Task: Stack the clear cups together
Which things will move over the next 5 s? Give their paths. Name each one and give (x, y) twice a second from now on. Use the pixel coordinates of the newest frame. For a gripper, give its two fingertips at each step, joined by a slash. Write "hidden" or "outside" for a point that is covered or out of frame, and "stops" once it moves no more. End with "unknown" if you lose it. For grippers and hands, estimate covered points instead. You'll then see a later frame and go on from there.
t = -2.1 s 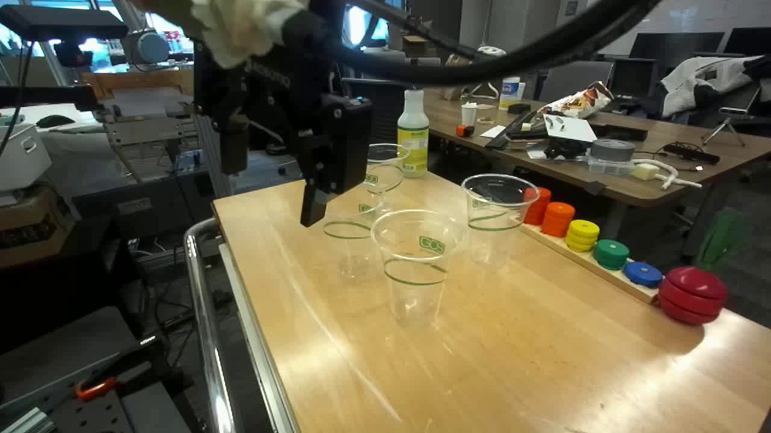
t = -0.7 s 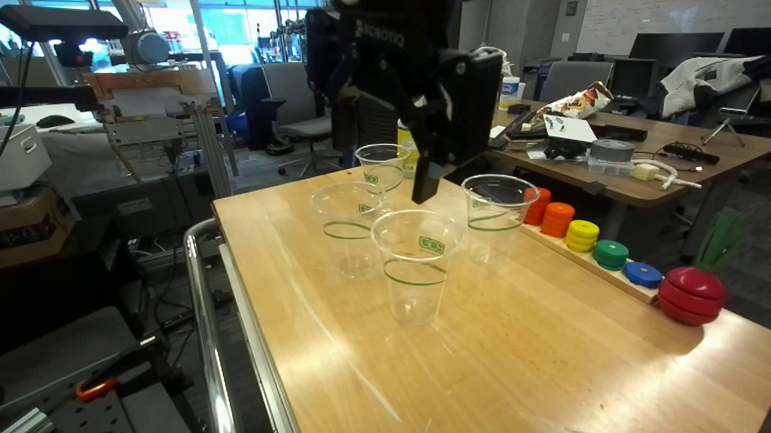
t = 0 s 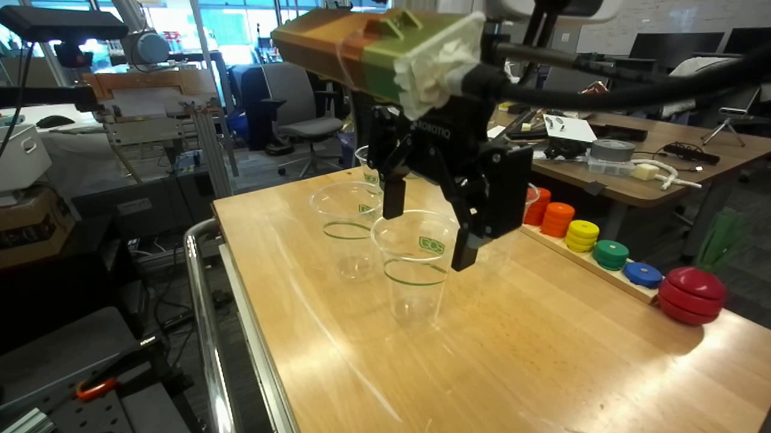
clear plastic cup: (417, 266) (417, 266) (416, 239) (416, 210) (416, 182) (472, 82) (494, 92) (512, 110) (523, 120) (533, 123) (516, 153)
black two-finger gripper: (392, 215)/(460, 267) (404, 247)/(450, 291) (410, 226)/(443, 257) (416, 201)/(437, 220) (422, 176)/(430, 183) (488, 52)/(500, 59) (516, 69)/(526, 75) (539, 89)/(547, 95) (555, 95)/(563, 101) (563, 101)/(572, 107) (541, 137)/(549, 142)

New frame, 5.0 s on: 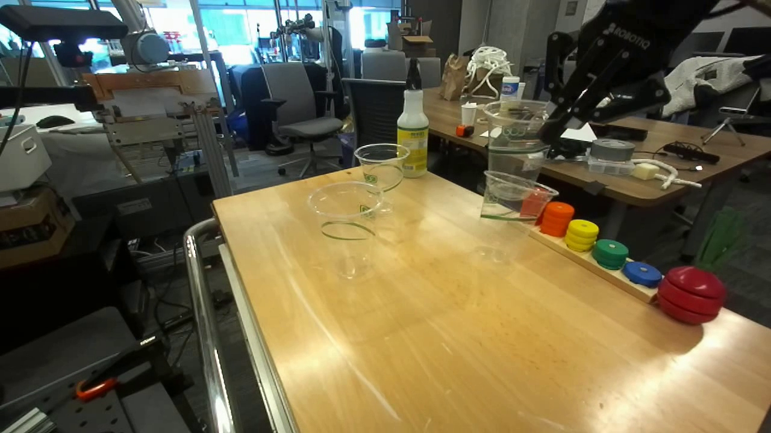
clear plastic cup: (516, 153) (500, 181) (499, 207) (504, 210) (502, 210) (494, 209) (487, 208) (477, 201) (455, 160) (403, 117) (352, 150)
clear plastic cup: (510, 216) (498, 216) (499, 216) (502, 216) (501, 216) (493, 215) (486, 214) (477, 207) (456, 167) (404, 124) (353, 158)
black two-finger gripper: (541, 137)/(549, 142) (519, 171)/(527, 176) (514, 187)/(539, 205) (500, 177)/(557, 214) (490, 173)/(549, 210) (498, 189)/(533, 211) (506, 205)/(517, 213) (494, 192)/(501, 199) (477, 136)/(486, 144) (419, 74)/(431, 81) (369, 113)/(379, 120)

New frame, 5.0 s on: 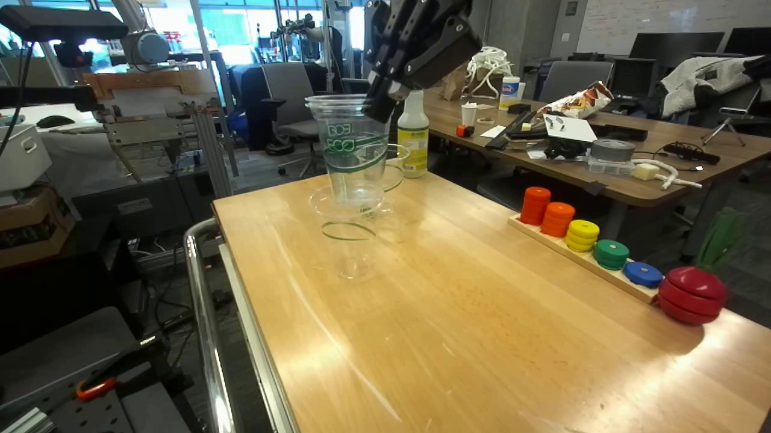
clear plastic cup: (352, 150) (353, 165) (355, 180) (357, 194) (359, 208) (361, 221) (361, 226) (360, 218) (359, 201) (372, 137) (385, 84)
clear plastic cup: (353, 158) (355, 172) (356, 186) (358, 200) (359, 213) (361, 226) (361, 231) (360, 223) (359, 206) (372, 141) (386, 88)
clear plastic cup: (349, 229) (353, 230) (357, 231) (360, 232) (361, 233) (362, 234) (363, 235) (360, 229) (360, 212) (373, 147) (386, 93)
black two-finger gripper: (369, 113)/(379, 120) (371, 129)/(382, 137) (373, 146)/(384, 153) (375, 162)/(387, 170) (374, 168)/(409, 189) (374, 174)/(430, 208) (377, 196)/(435, 235) (376, 204)/(409, 228) (375, 195)/(382, 201) (388, 121)/(395, 126) (400, 57)/(407, 61)

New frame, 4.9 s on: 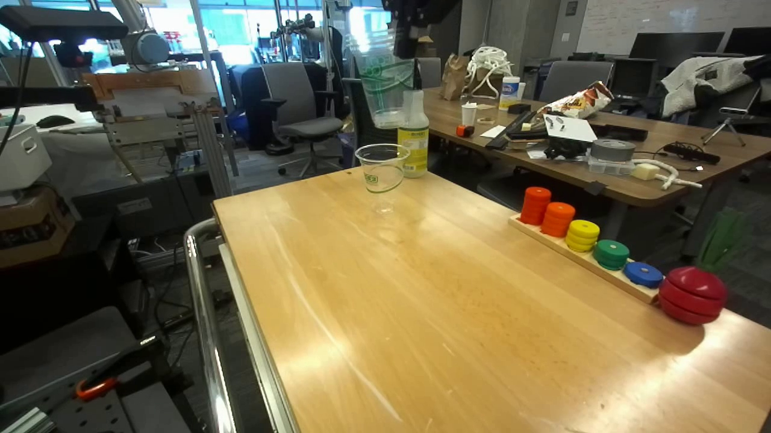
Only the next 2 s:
clear plastic cup: (384, 82) (388, 100) (391, 124) (391, 150) (392, 170)
clear plastic cup: (385, 87) (388, 104) (390, 128) (390, 154) (390, 173)
clear plastic cup: (385, 91) (389, 109) (391, 133) (391, 158) (390, 177)
black two-finger gripper: (400, 54)/(407, 58) (403, 84)/(409, 87) (405, 112)/(411, 115) (401, 130)/(407, 133) (399, 143)/(405, 146)

